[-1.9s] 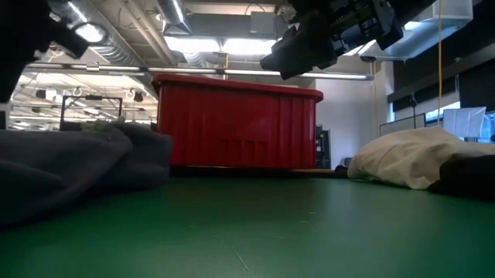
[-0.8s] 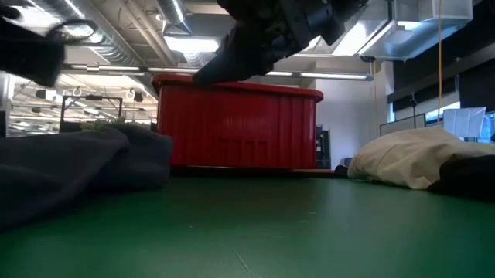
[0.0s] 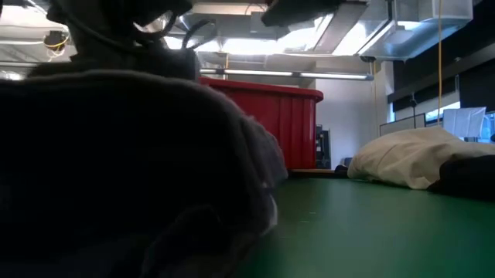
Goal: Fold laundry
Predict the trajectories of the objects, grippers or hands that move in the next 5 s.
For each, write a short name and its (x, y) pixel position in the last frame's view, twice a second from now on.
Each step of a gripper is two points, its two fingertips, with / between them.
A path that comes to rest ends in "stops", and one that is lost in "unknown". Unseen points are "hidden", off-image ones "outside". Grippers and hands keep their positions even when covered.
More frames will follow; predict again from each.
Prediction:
dark grey trousers: (128, 176) (127, 176) (124, 178) (104, 166) (159, 168) (165, 170) (166, 170) (166, 170) (168, 169) stops
left gripper: (116, 181)/(128, 181) (147, 84)/(155, 86) (70, 185)/(81, 185) outside outside outside outside outside outside outside outside
right gripper: (261, 19)/(265, 25) (258, 80)/(262, 85) (251, 165)/(255, 168) (275, 175)/(281, 177) (328, 187)/(337, 190) (284, 128)/(290, 132) (277, 133)/(283, 136) (282, 153)/(292, 158) (299, 159)/(308, 164) (318, 162)/(326, 167) (328, 138)/(335, 143)

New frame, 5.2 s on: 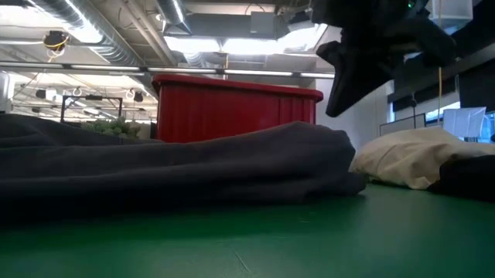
dark grey trousers: (170, 168) (170, 168) (170, 170) (152, 175) (138, 179) (157, 176) stops
left gripper: outside outside outside outside outside (15, 137)/(31, 137) outside (101, 14)/(110, 8) (108, 32)/(117, 25) (103, 46)/(113, 39) (64, 24)/(72, 15)
right gripper: (326, 113)/(333, 117) (301, 76)/(308, 82) (305, 140)/(314, 146) (298, 177)/(306, 182) (280, 173)/(286, 176) (286, 147)/(291, 151) (312, 72)/(316, 78) (273, 36)/(278, 43) (238, 31)/(243, 39) (245, 37)/(251, 46) (274, 81)/(282, 92)

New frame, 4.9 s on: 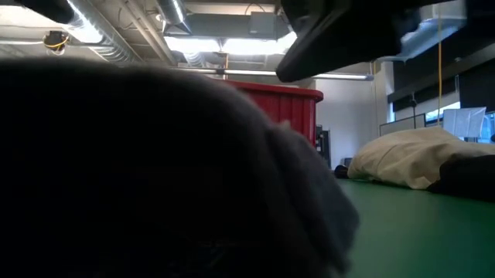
left gripper: (66, 24)/(74, 15) (57, 25)/(65, 14) (57, 15)/(65, 5) (59, 15)/(67, 6) (59, 15)/(67, 6) (61, 15)/(69, 5) (60, 14)/(68, 5) (58, 13)/(66, 4) (57, 12)/(65, 4) (59, 11)/(67, 3) (61, 10)/(70, 2)
right gripper: (276, 73)/(284, 82) (266, 116)/(277, 130) (248, 93)/(259, 107) (251, 62)/(260, 80) (229, 18)/(238, 36) outside outside outside (167, 21)/(172, 29) (168, 28)/(172, 36) (168, 35)/(173, 43)

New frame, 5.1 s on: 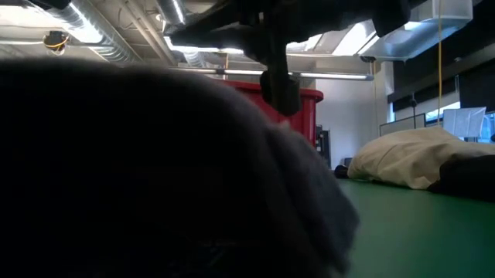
left gripper: (62, 10)/(70, 2) (72, 12)/(81, 5) outside outside outside outside outside outside outside outside outside
right gripper: (169, 36)/(173, 45) outside outside outside outside outside outside outside (247, 12)/(259, 39) (248, 74)/(309, 145) (249, 151)/(371, 276)

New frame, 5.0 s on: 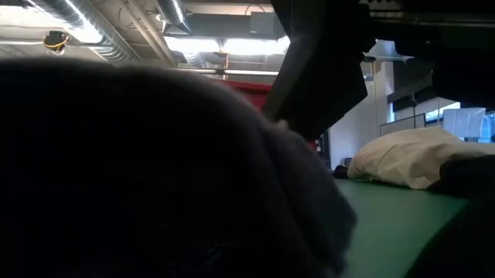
dark grey trousers: (153, 175) (140, 166) (128, 158) (114, 187) (114, 187) (115, 178) (116, 165) (123, 148) (135, 128) (131, 110) (134, 114)
right gripper: (249, 151)/(371, 276) (220, 145)/(316, 263) (192, 139)/(261, 249) (186, 144)/(244, 236) (177, 136)/(222, 225) (162, 121)/(191, 199) (163, 121)/(182, 183) outside outside outside (209, 4)/(215, 15)

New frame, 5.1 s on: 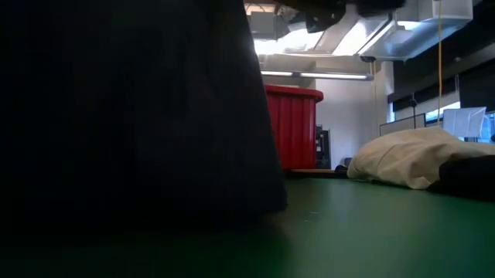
dark grey trousers: (135, 116) (131, 108) (139, 124) (142, 141) (148, 149) (154, 143) (158, 140) (153, 144) (152, 151) (150, 152) (147, 151)
left gripper: outside outside (97, 56)/(93, 66) (112, 97)/(108, 107) (124, 116)/(120, 124) outside outside outside (104, 152)/(101, 157) (91, 157)/(87, 162) (81, 158)/(77, 164)
right gripper: (209, 4)/(215, 15) (195, 19)/(200, 31) (205, 73)/(209, 83) (213, 118)/(217, 126) (215, 141)/(218, 147) (222, 108)/(228, 121) (230, 88)/(237, 106) (238, 125)/(244, 135) (238, 156)/(242, 162) (249, 165)/(254, 172) (259, 168)/(265, 176)

